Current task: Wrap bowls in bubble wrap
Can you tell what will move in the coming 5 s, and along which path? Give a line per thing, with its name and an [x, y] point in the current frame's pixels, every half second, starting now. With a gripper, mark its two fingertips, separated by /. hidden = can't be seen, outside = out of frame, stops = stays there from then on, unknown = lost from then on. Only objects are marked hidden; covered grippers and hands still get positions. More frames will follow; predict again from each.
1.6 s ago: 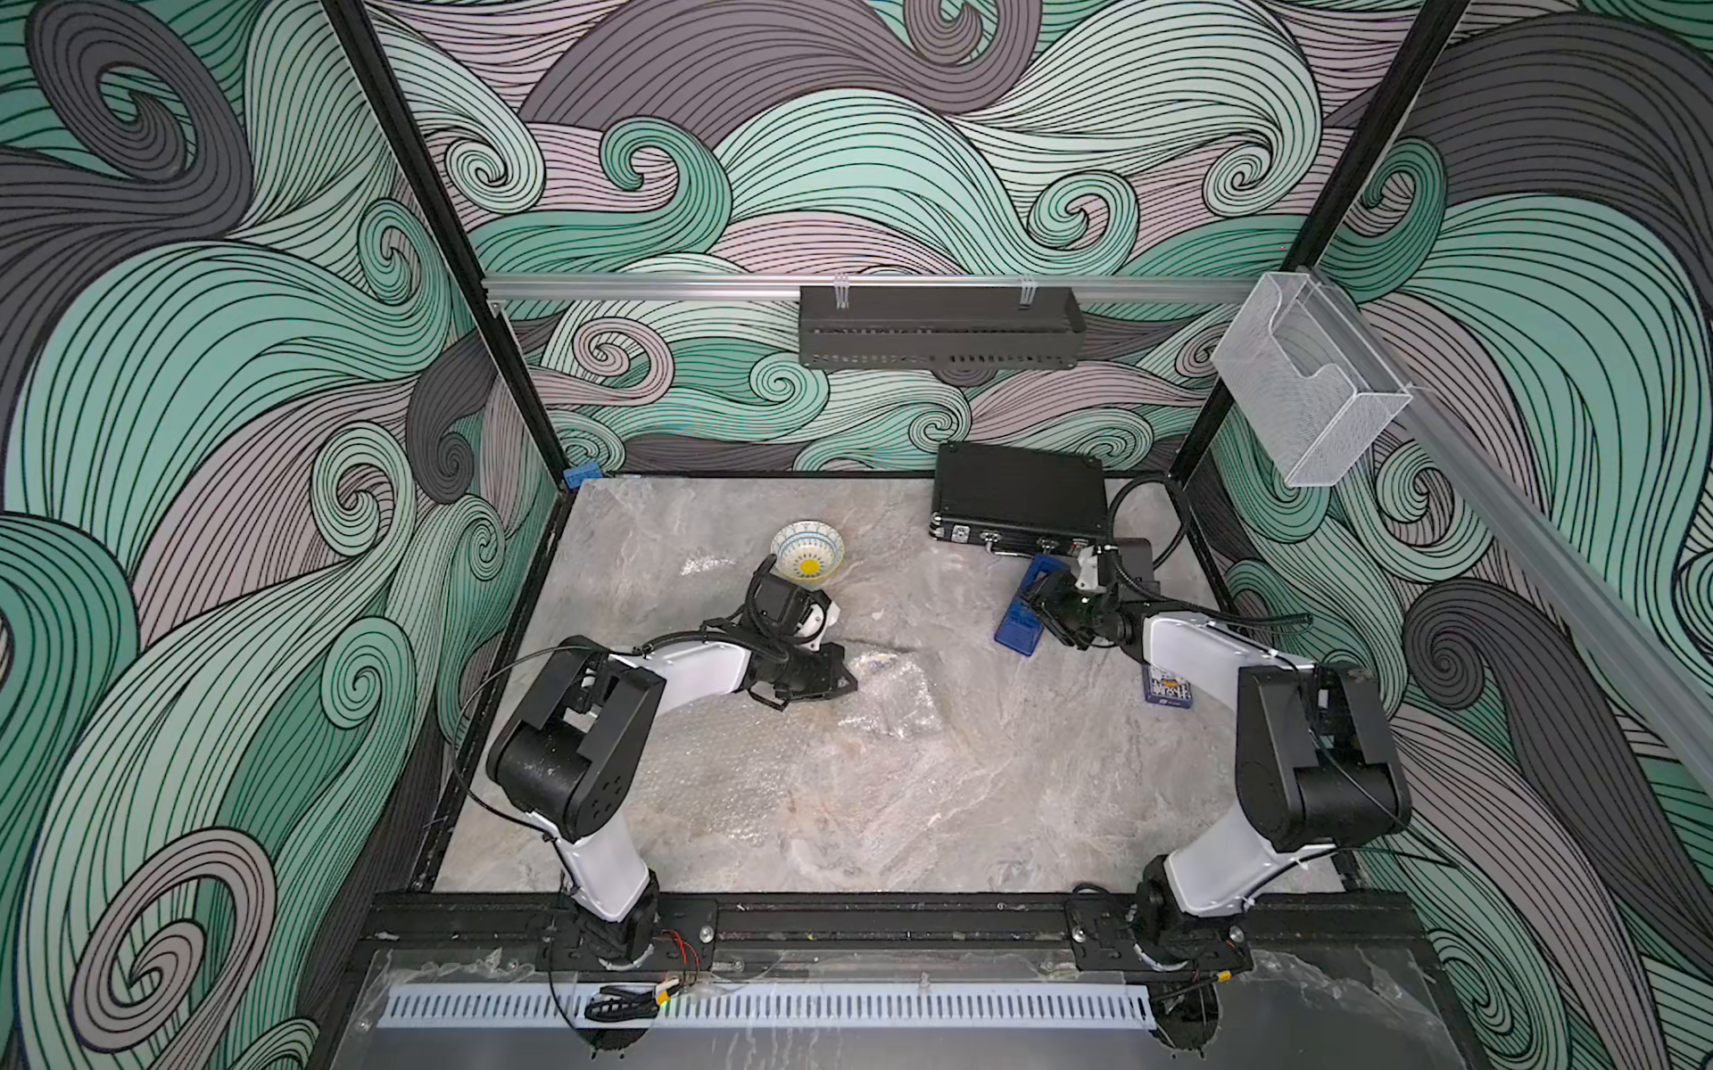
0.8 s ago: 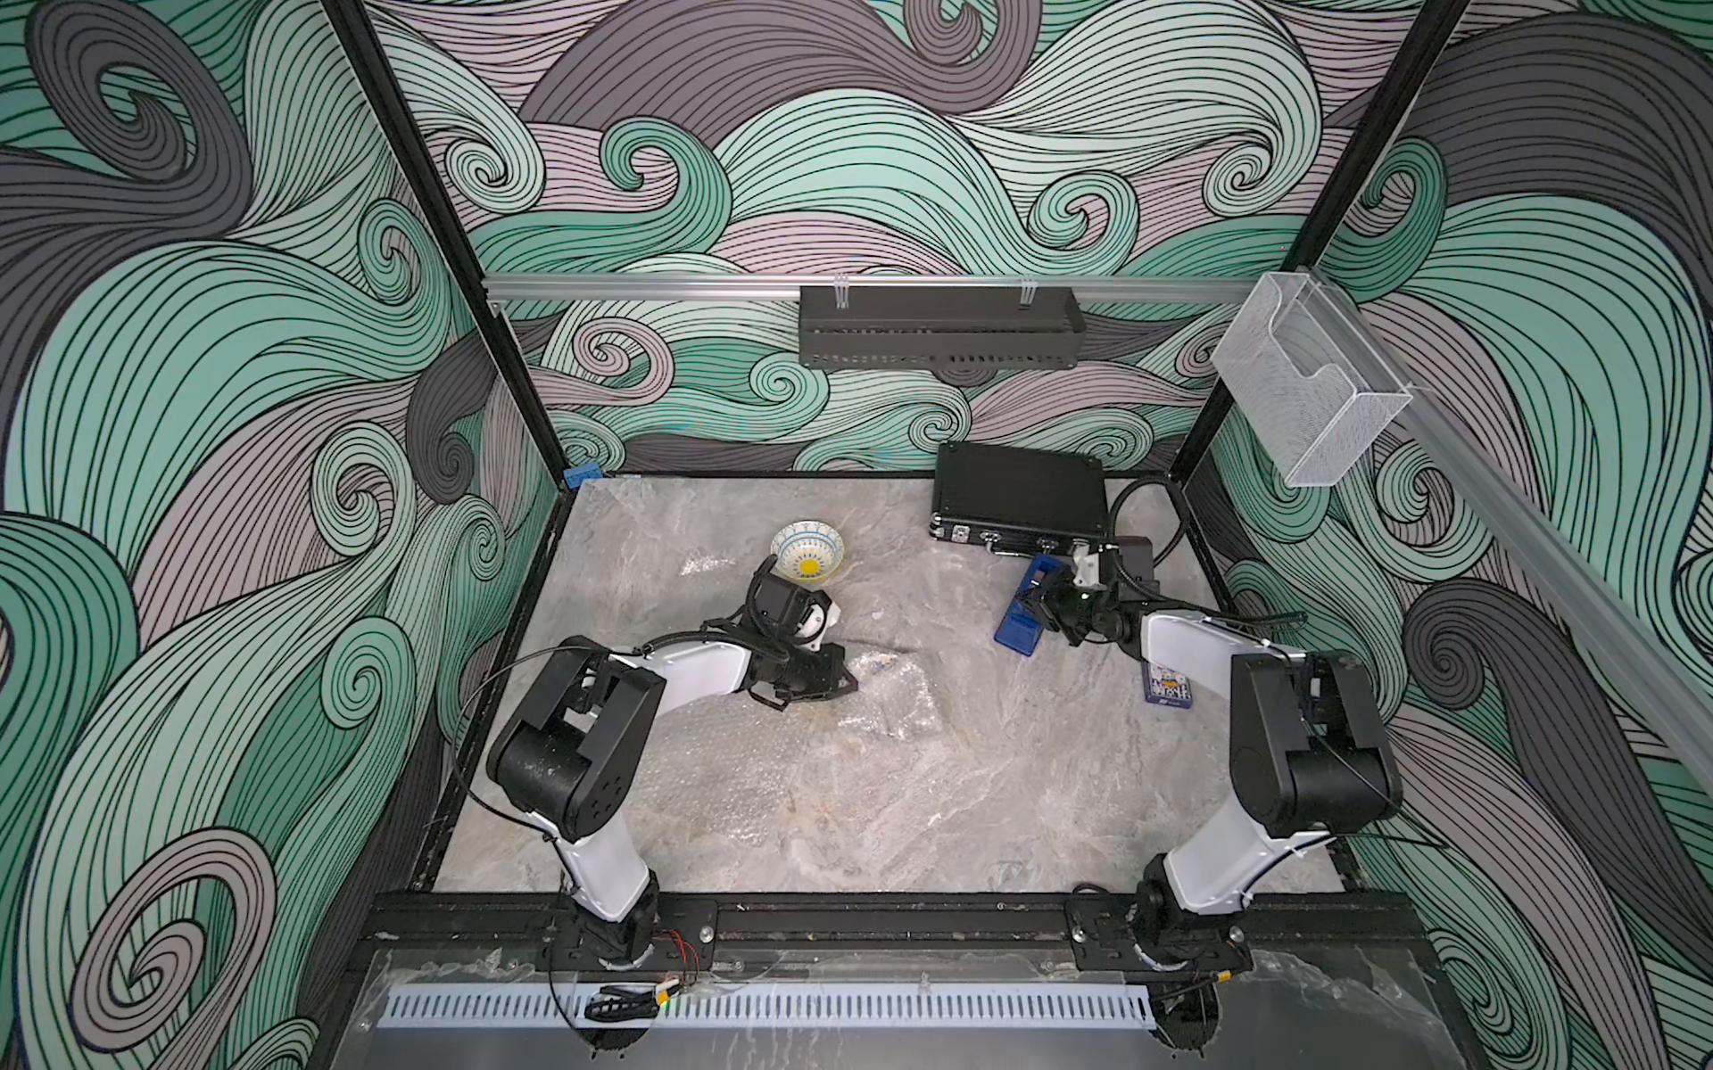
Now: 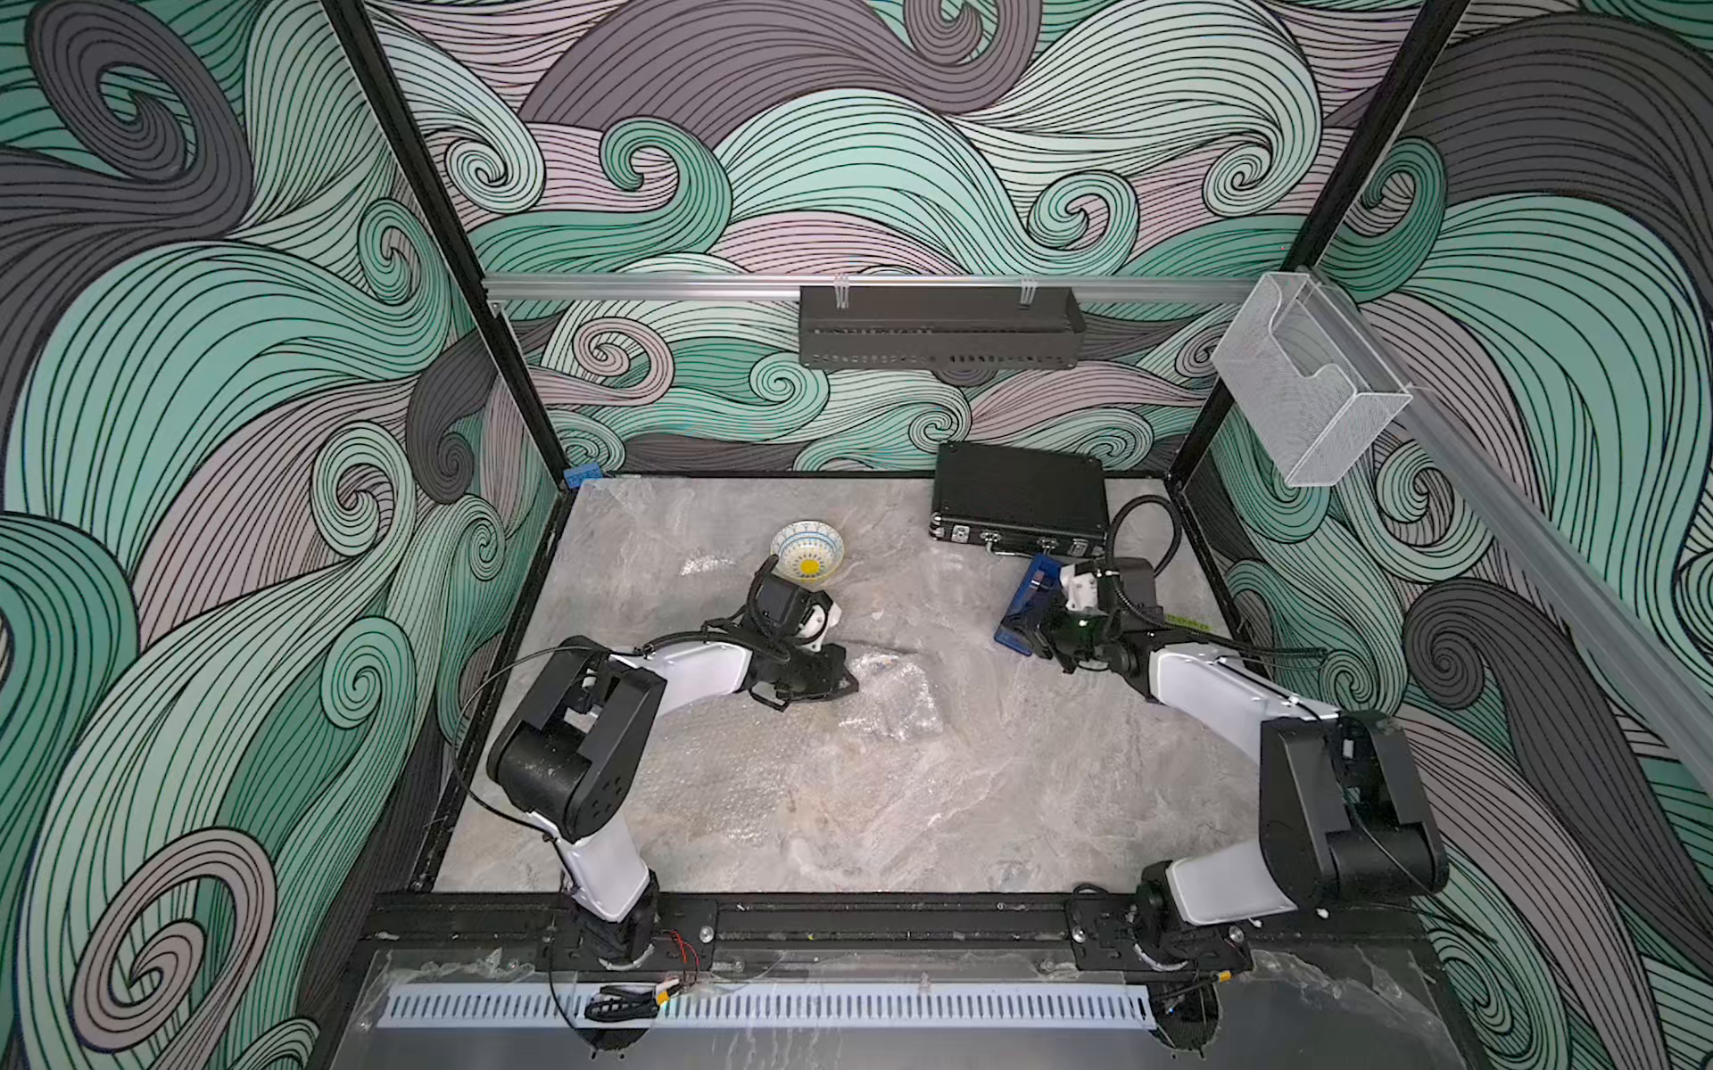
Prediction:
robot's left gripper: [853, 690]/[856, 690] [853, 690]/[856, 690] [854, 691]/[856, 690] [854, 691]/[856, 691] [852, 692]/[854, 692] [851, 693]/[854, 693] [850, 693]/[853, 692] [796, 674]/[831, 671] [820, 674]/[862, 676] [839, 659]/[868, 660] [858, 658]/[860, 657]
robot's right gripper: [1003, 622]/[1003, 622] [1000, 659]/[1000, 659] [1014, 692]/[1014, 692] [983, 616]/[983, 616] [870, 651]/[870, 651] [858, 666]/[858, 666] [862, 686]/[862, 687] stops

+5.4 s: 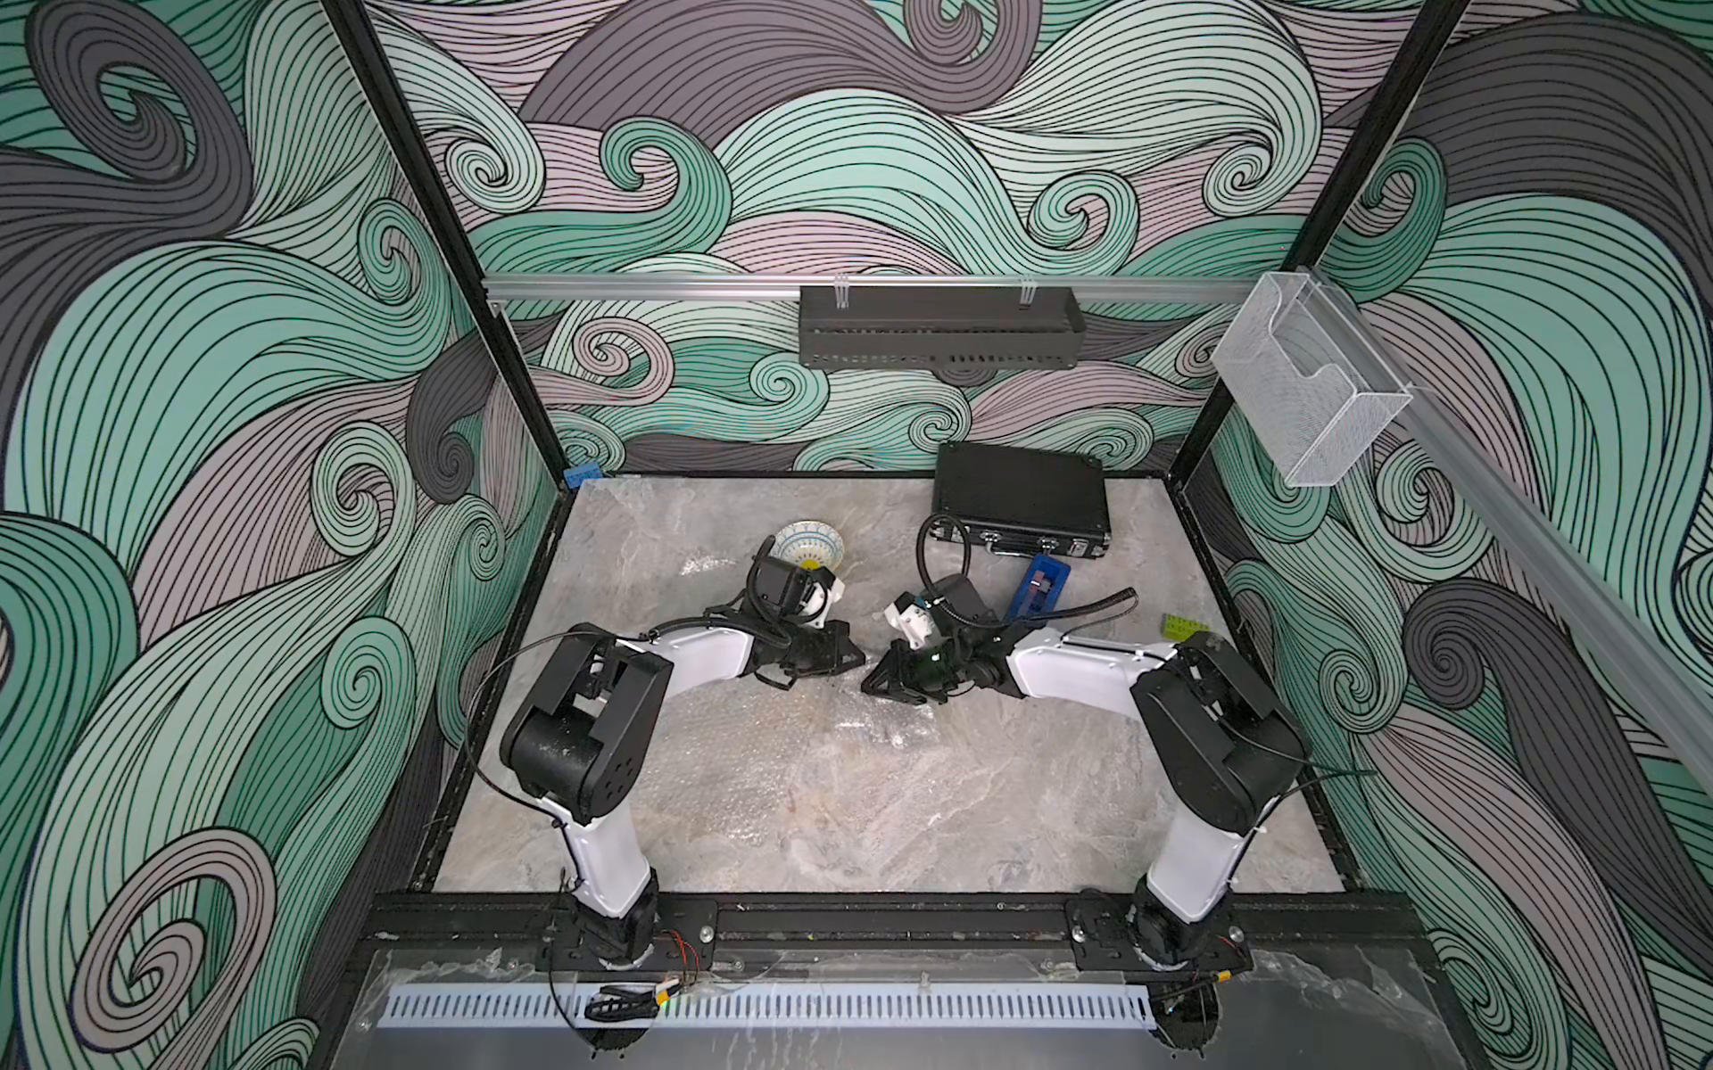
bubble-wrapped bowl: [889, 701] [889, 701] [889, 701] [889, 701] [889, 701] [889, 701] [889, 673] [904, 604] [908, 580] stops
robot's left gripper: [859, 660]/[861, 660] [859, 661]/[860, 660] [857, 661]/[859, 661] [857, 661]/[859, 660] [856, 662]/[858, 662] [856, 659]/[858, 659] [860, 642]/[862, 641] [889, 564]/[891, 564] [879, 552]/[888, 548] [838, 529]/[870, 517] [724, 555]/[762, 538]
robot's right gripper: [862, 689]/[867, 690] [868, 678]/[882, 681] [884, 670]/[891, 671] [870, 673]/[870, 673] [869, 691]/[869, 691] [880, 678]/[884, 679] [915, 657]/[923, 659] [937, 663]/[946, 665] [941, 664]/[950, 666] [930, 668]/[939, 670] [794, 693]/[803, 692]

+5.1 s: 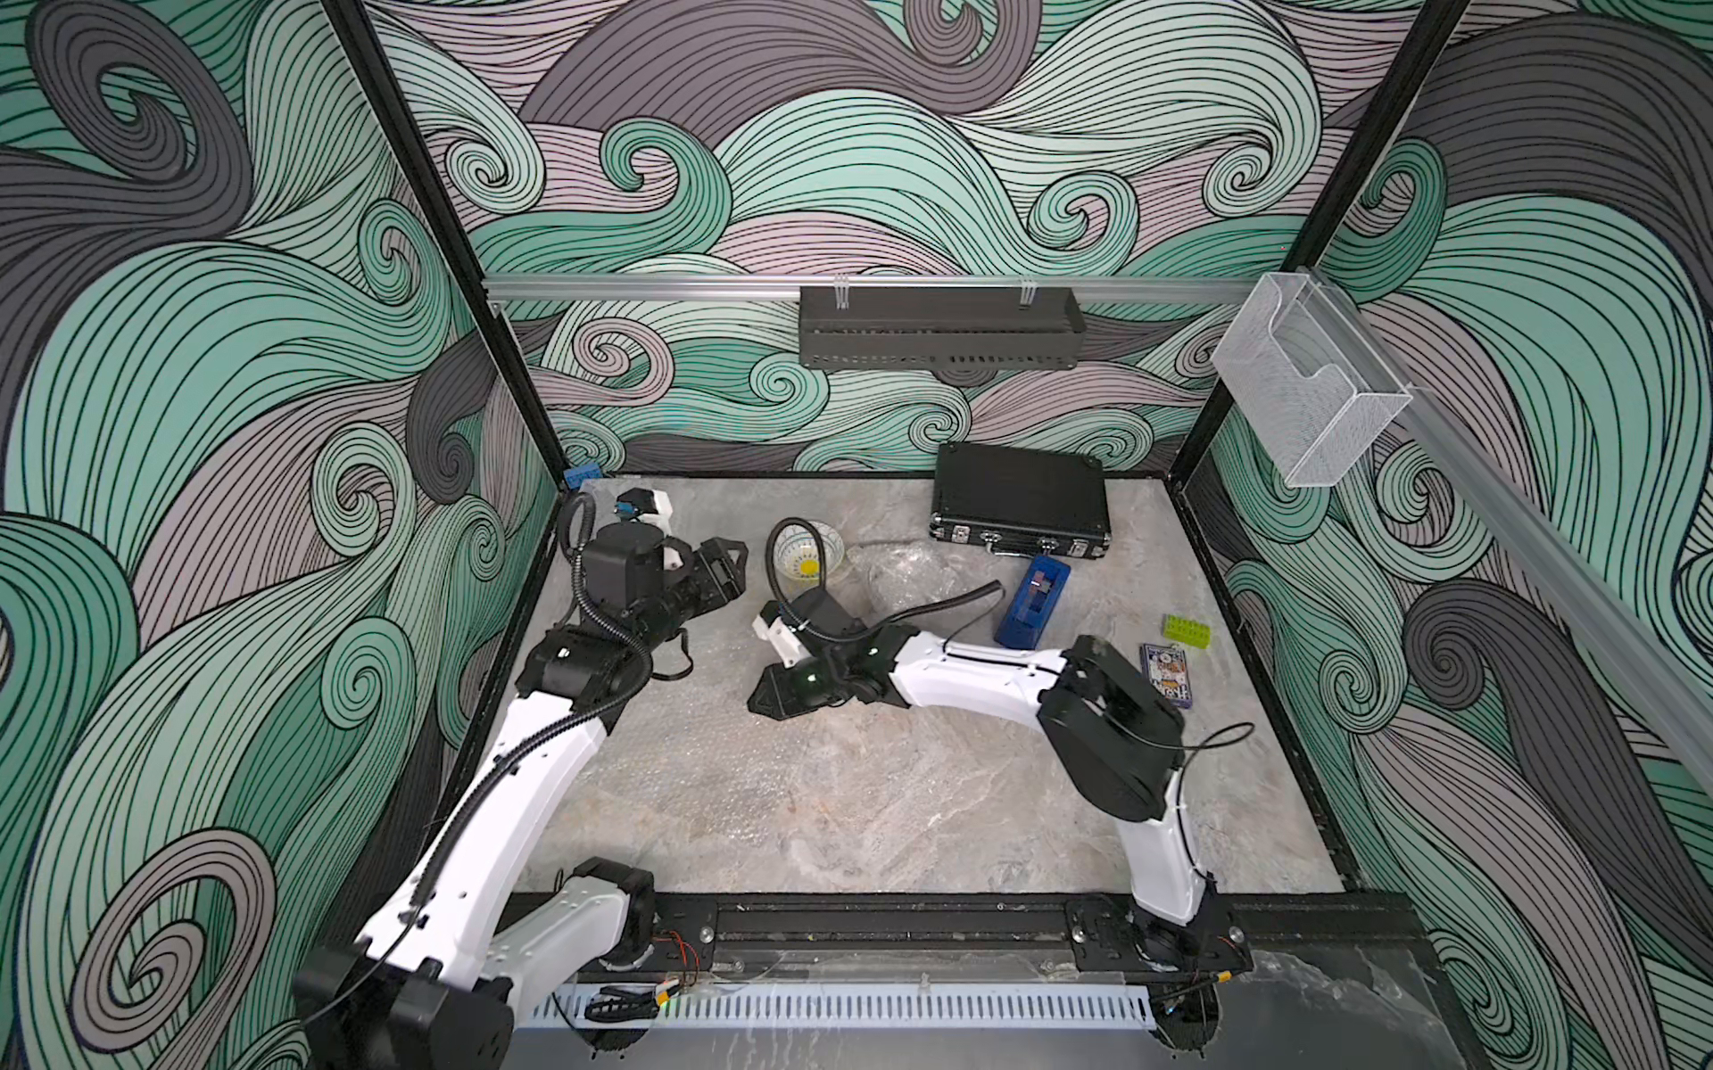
patterned bowl with yellow centre: [806, 551] [806, 551] [806, 551] [806, 551] [806, 551] [806, 551] [803, 552] [800, 565] [822, 632] [853, 711] [849, 708]
bubble wrap sheet: [757, 757] [757, 757] [853, 766] [873, 768] [864, 763] stops
robot's left gripper: [700, 566]/[742, 547] [691, 612]/[734, 592] [716, 668]/[756, 648] [756, 678]/[778, 665] [770, 672]/[786, 662] [761, 641]/[786, 628] [742, 678]/[770, 663] [737, 681]/[765, 667] [716, 675]/[751, 658] stops
robot's right gripper: [752, 703]/[761, 701] [794, 754]/[804, 752] [924, 755]/[935, 754] [852, 669]/[865, 668] [823, 583]/[846, 585] [824, 574]/[848, 578] [822, 559]/[843, 566] [828, 568]/[829, 568] [855, 636]/[856, 637] [885, 705]/[886, 705] [868, 702]/[890, 703]

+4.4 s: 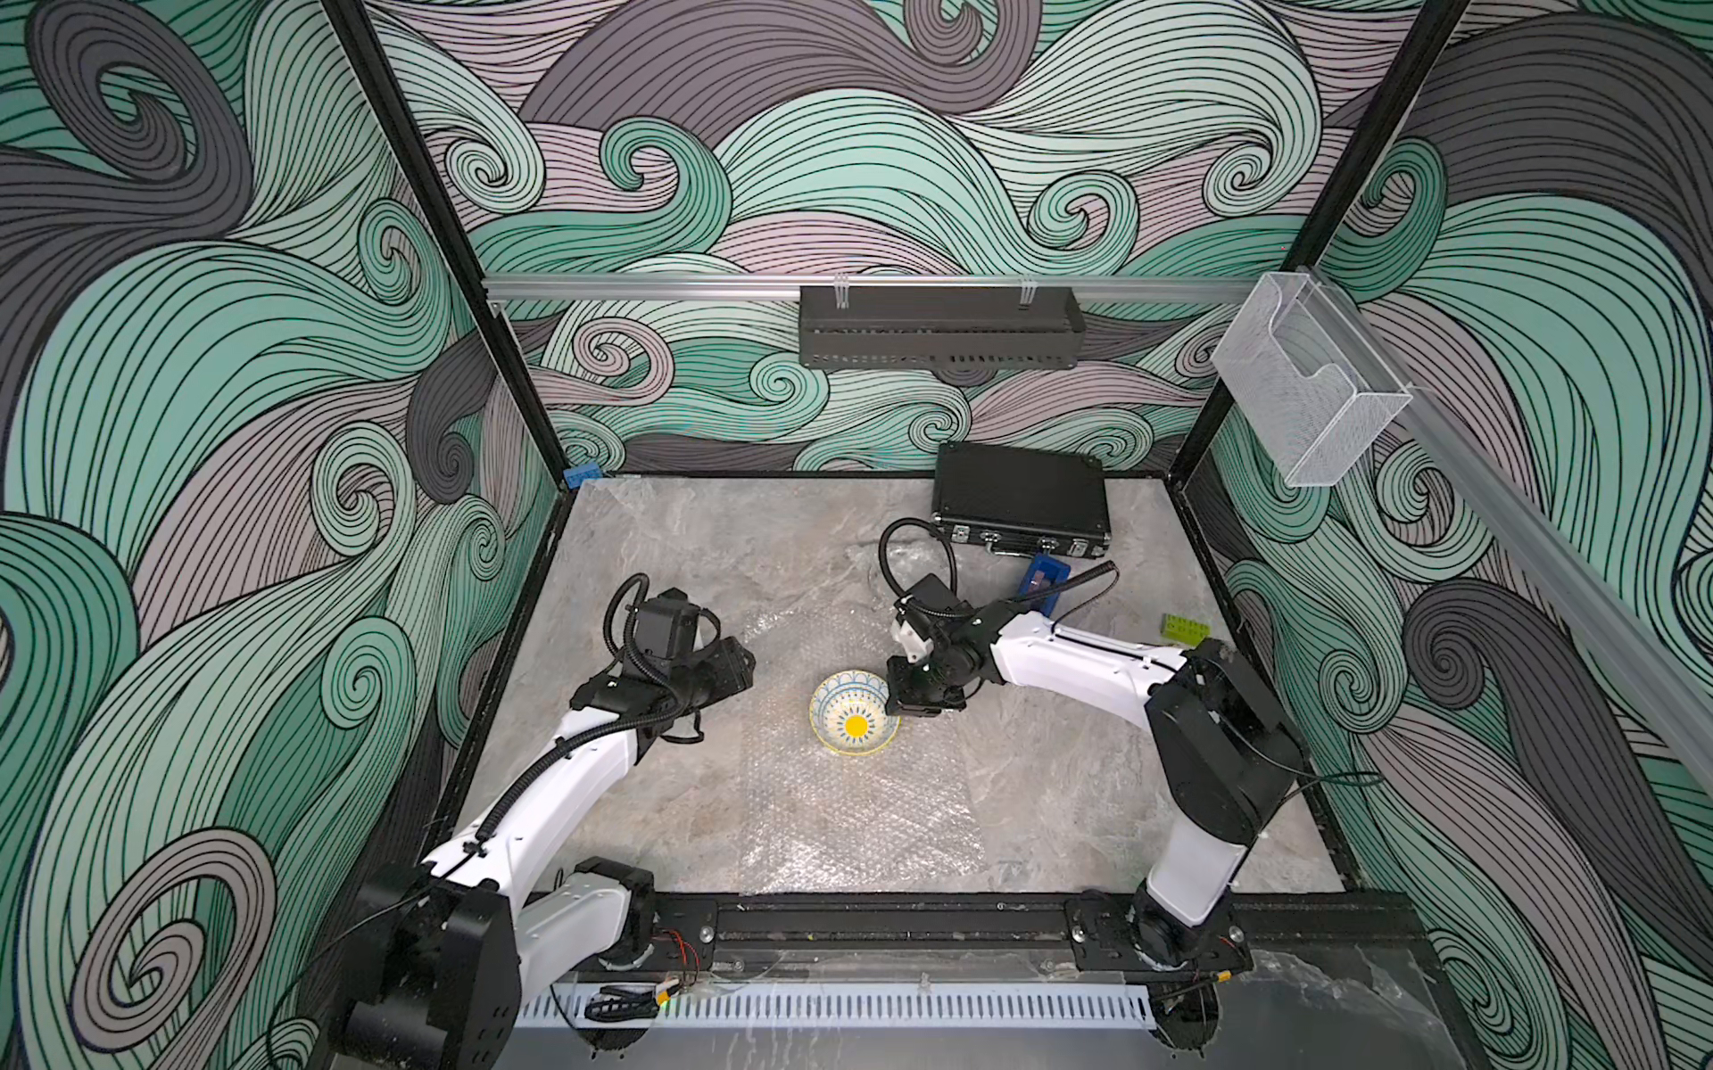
robot's left gripper: [716, 677]/[751, 659] [712, 686]/[751, 667] [722, 638]/[758, 617] [747, 619]/[772, 602] [761, 631]/[763, 630] [789, 637]/[790, 636] [832, 680]/[833, 680] [857, 729]/[858, 729] [859, 729]/[861, 729] [805, 683]/[851, 684] [780, 705]/[836, 706]
robot's right gripper: [890, 709]/[891, 710] [876, 702]/[886, 703] [872, 680]/[904, 679] [897, 674]/[928, 674] [898, 677]/[930, 677] [905, 681]/[936, 682] [903, 679]/[933, 681] [877, 666]/[891, 669] [850, 691]/[854, 691] [854, 706]/[857, 706] [854, 707]/[857, 707]

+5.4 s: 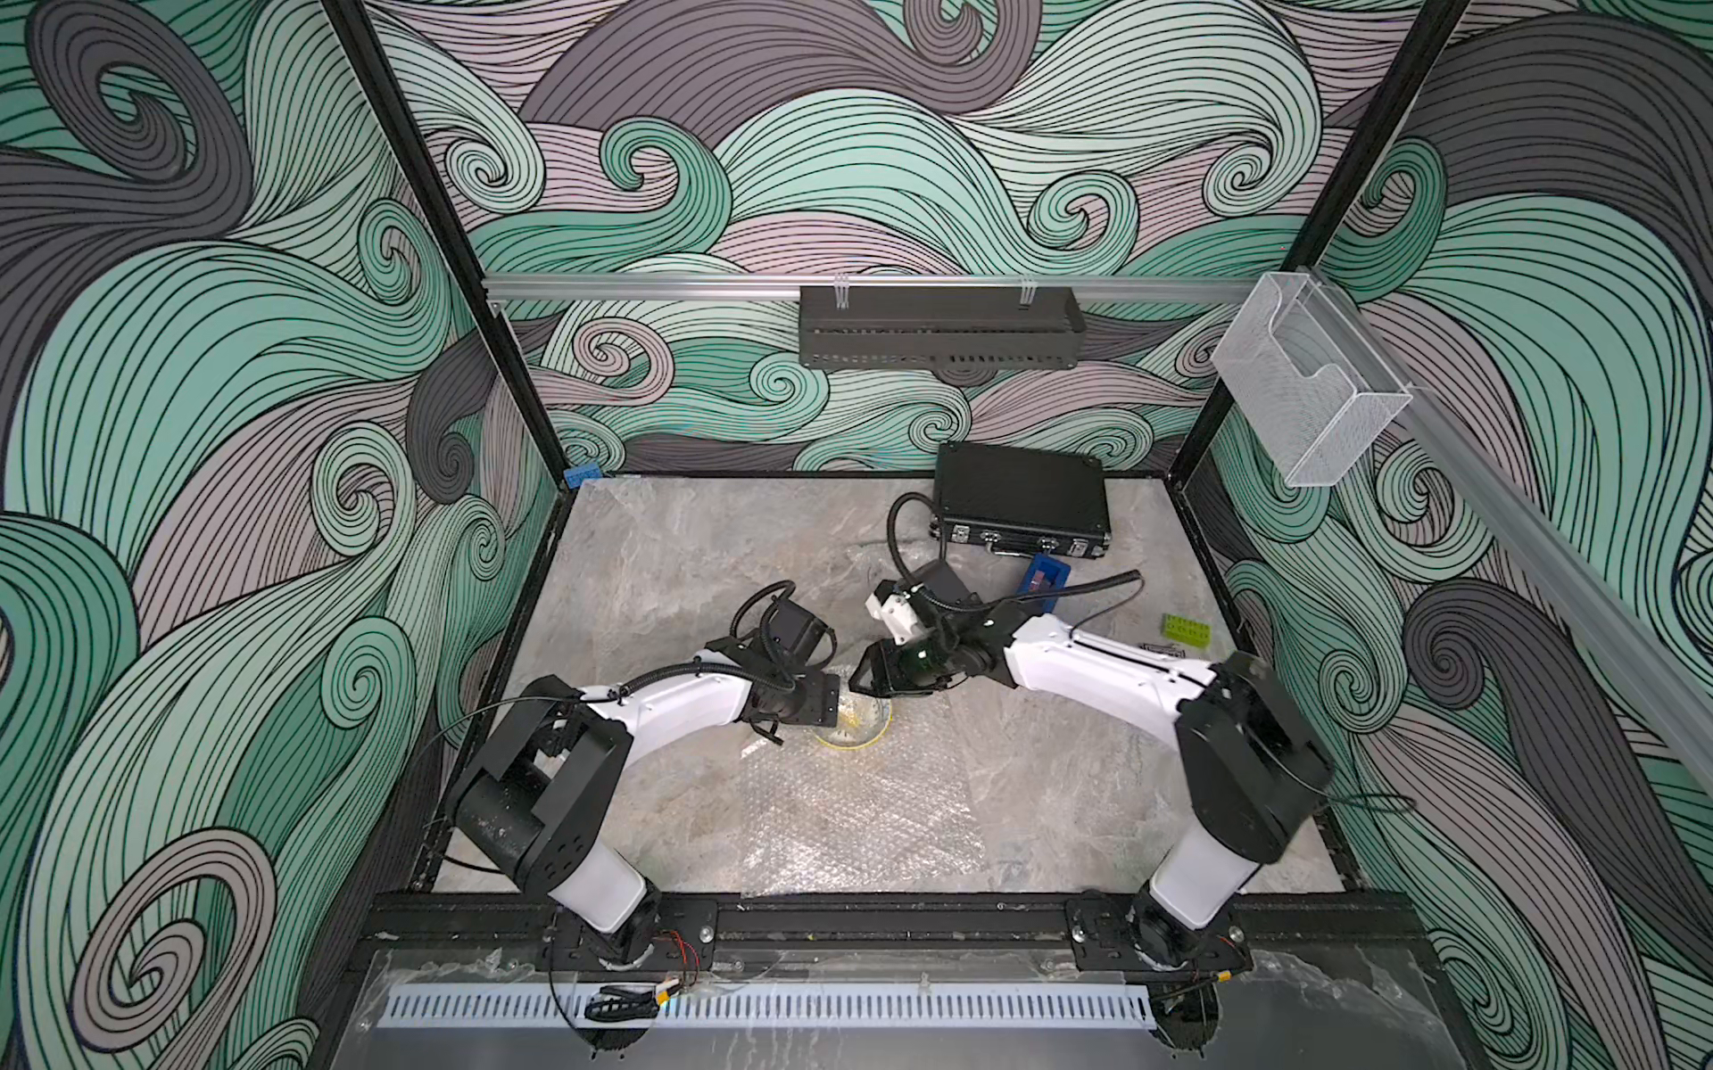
robot's right gripper: [852, 685]/[873, 685] [918, 672]/[956, 669] [904, 656]/[941, 653] [893, 651]/[917, 648] [904, 645]/[930, 640] [907, 641]/[937, 642] [896, 635]/[913, 636] [880, 661]/[885, 660] [883, 658]/[902, 648] [894, 651]/[913, 640] [903, 643]/[903, 643]

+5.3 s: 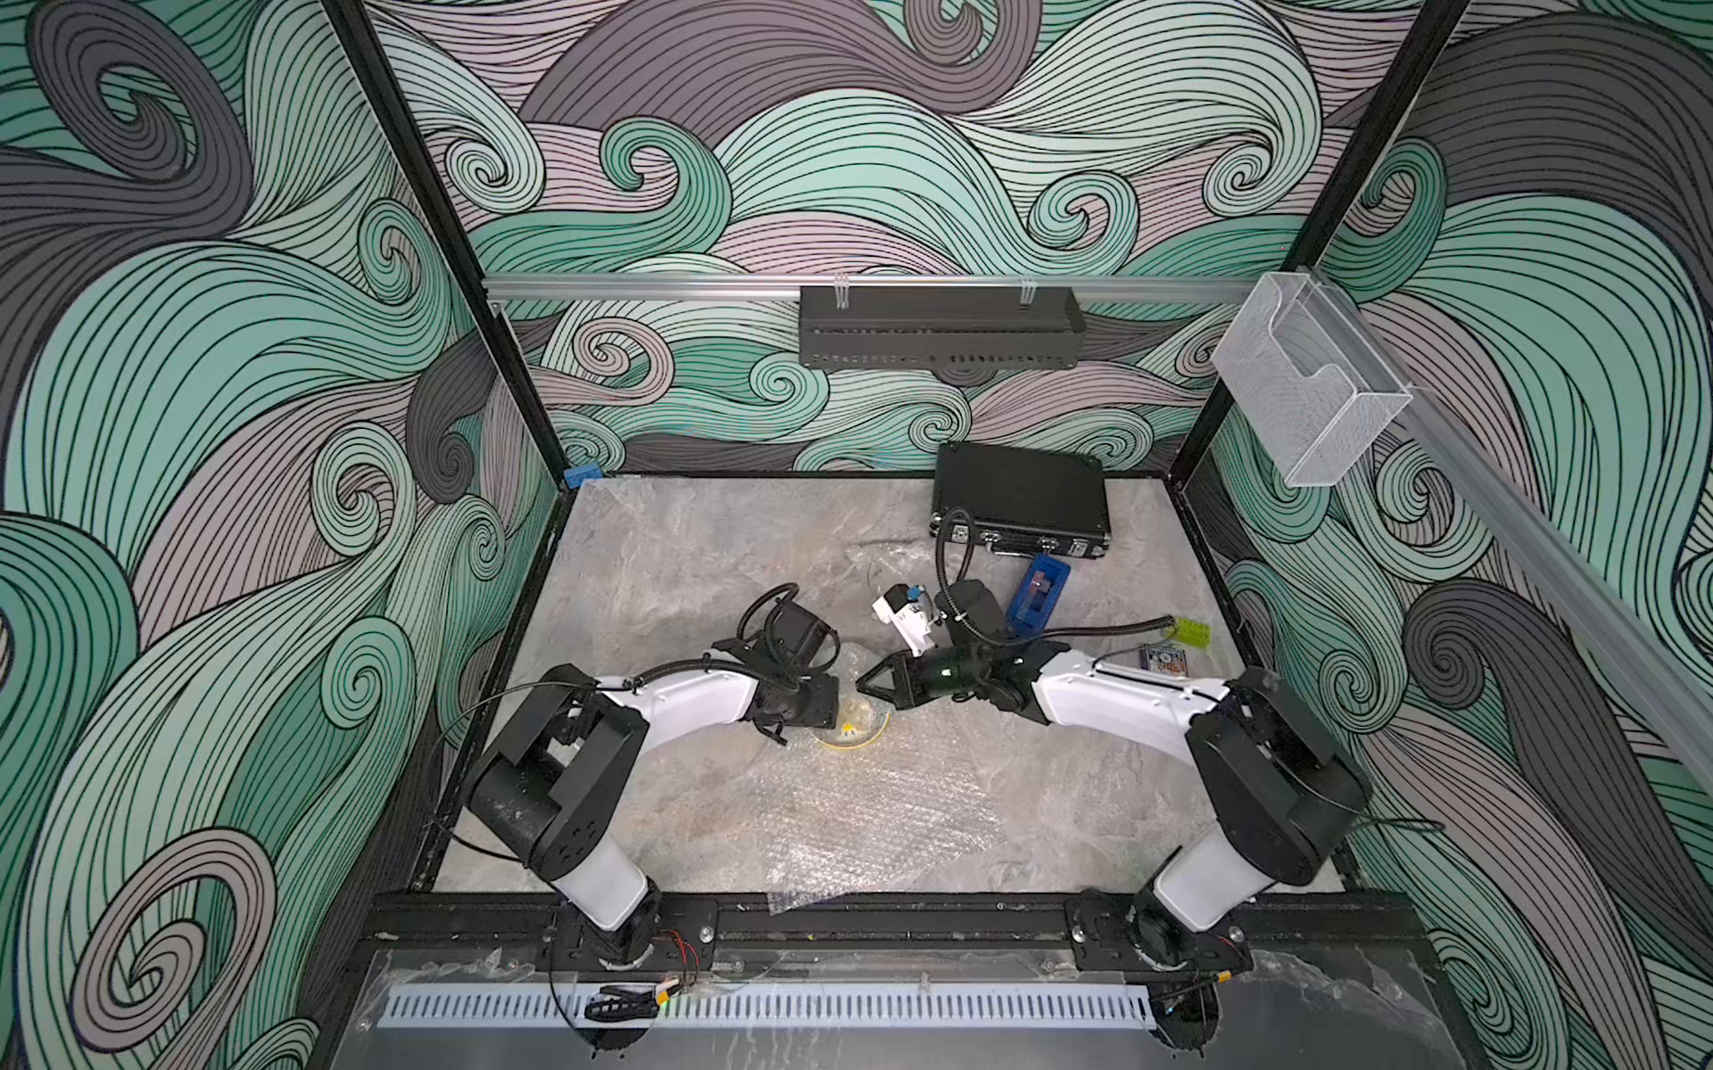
bubble wrap sheet: [873, 776] [870, 781] [870, 781] [872, 779] [873, 778] [873, 778] [871, 777] [850, 771] [822, 765] stops
robot's right gripper: [860, 684]/[860, 684] [841, 707]/[841, 707] [841, 710]/[841, 710] [840, 712]/[848, 712] [924, 674]/[957, 674] [975, 772]/[1006, 777] [955, 760]/[956, 760] [901, 708]/[901, 708] [849, 696]/[849, 696] [855, 714]/[857, 715] [854, 714]/[858, 715]

